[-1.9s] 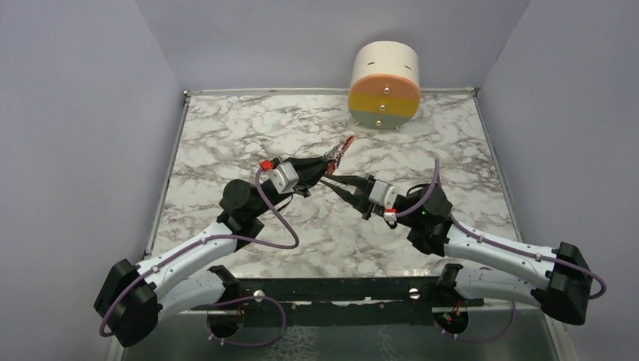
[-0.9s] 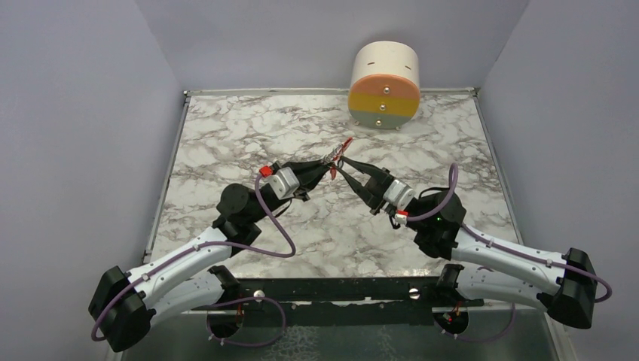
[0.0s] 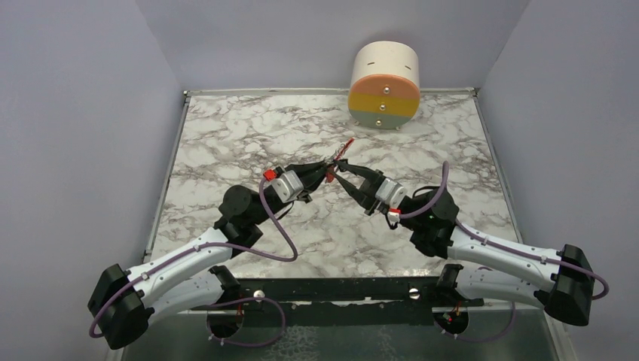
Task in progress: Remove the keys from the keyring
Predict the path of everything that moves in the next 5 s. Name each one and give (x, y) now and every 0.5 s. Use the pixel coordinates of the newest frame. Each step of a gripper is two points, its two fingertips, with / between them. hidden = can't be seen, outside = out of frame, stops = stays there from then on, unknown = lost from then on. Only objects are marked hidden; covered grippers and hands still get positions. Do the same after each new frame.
key with red tag: (330, 175) (335, 173) (334, 174) (333, 176) (338, 177) (342, 175) (344, 174) (344, 175) (334, 181) (331, 183) (324, 188)
key with black tag: (342, 165) (341, 165) (341, 166) (341, 167) (339, 171) (337, 175) (335, 177) (331, 177) (333, 177) (340, 178) (335, 182)
robot's left gripper: (335, 161)/(336, 162) (335, 162)/(336, 164) (335, 167)/(336, 168) (335, 166)/(336, 167) (332, 163)/(333, 164) (331, 165)/(332, 167) (335, 172)/(336, 174) (335, 174)/(335, 175) (332, 173)/(333, 174) (328, 169)/(329, 170) (325, 165)/(326, 167)
robot's right gripper: (329, 168)/(333, 160) (329, 167)/(334, 160) (332, 168)/(336, 161) (333, 166)/(334, 164) (343, 165)/(344, 164) (343, 163)/(344, 162) (343, 160)/(344, 158) (343, 160)/(344, 159) (360, 153)/(361, 152) (346, 159)/(349, 155) (338, 195)/(341, 187)

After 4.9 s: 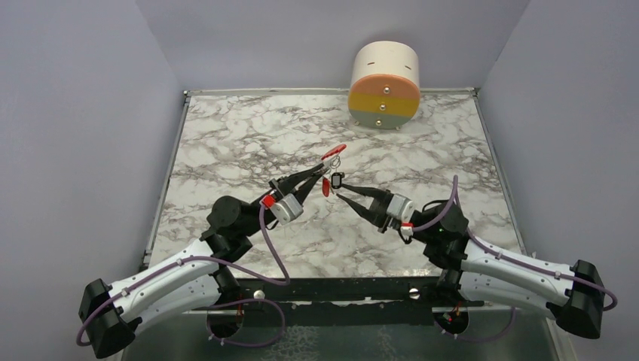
metal keyring holder with red handle: (332, 159) (329, 169) (327, 178) (328, 187) (340, 187) (339, 187) (338, 185) (335, 180) (332, 176) stops
key with red tag: (326, 186) (319, 196) (313, 206) (311, 213) (326, 210) (327, 209) (327, 207) (325, 203) (324, 199) stops
key with black tag: (336, 180) (329, 190) (322, 199) (320, 207) (337, 208) (337, 209) (337, 205) (336, 199) (334, 193) (334, 191) (336, 187)
robot's left gripper: (326, 166)/(327, 168) (320, 165)/(321, 166) (319, 180)/(320, 181) (322, 195)/(322, 197) (332, 195)/(333, 196) (333, 194)/(333, 196) (331, 192)/(332, 193) (329, 189)/(329, 191) (326, 182)/(327, 183) stops
robot's right gripper: (337, 192)/(341, 184) (350, 191)/(355, 182) (348, 189)/(354, 179) (368, 187)/(376, 178) (354, 190)/(362, 180) (352, 199)/(374, 170) (352, 189)/(373, 163) (365, 182)/(370, 175) (352, 190)/(353, 189) (330, 209)/(331, 205) (325, 212)/(327, 200)

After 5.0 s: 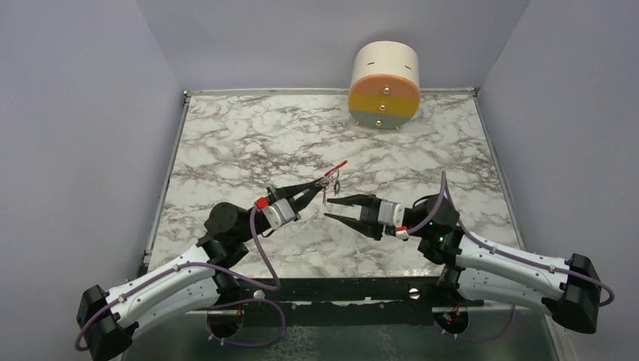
metal keyring holder with red handle: (332, 174) (332, 172) (334, 167) (332, 165) (330, 165) (330, 158) (328, 148) (318, 138) (315, 136) (318, 137) (319, 139)
key with red tag: (324, 195) (323, 193) (326, 189) (323, 189) (322, 189) (324, 182) (326, 170) (319, 160) stops
key with black tag: (336, 186) (332, 180) (334, 178) (331, 177) (330, 179) (332, 173) (334, 161) (328, 151) stops
robot's left gripper: (326, 180)/(327, 182) (326, 179)/(327, 181) (329, 175)/(330, 177) (328, 173)/(329, 175) (325, 173)/(326, 175) (328, 174)/(329, 175) (325, 155)/(326, 156) (315, 147)/(317, 148) (312, 144)/(313, 145) (316, 146)/(317, 147) (315, 149)/(316, 150)
robot's right gripper: (325, 212)/(327, 200) (324, 200)/(331, 182) (324, 201)/(331, 182) (322, 204)/(329, 183) (315, 198)/(324, 179) (321, 197)/(334, 173) (330, 202)/(350, 177) (328, 191)/(331, 189) (332, 182)/(338, 176) (310, 192)/(319, 183) (313, 184)/(323, 176)

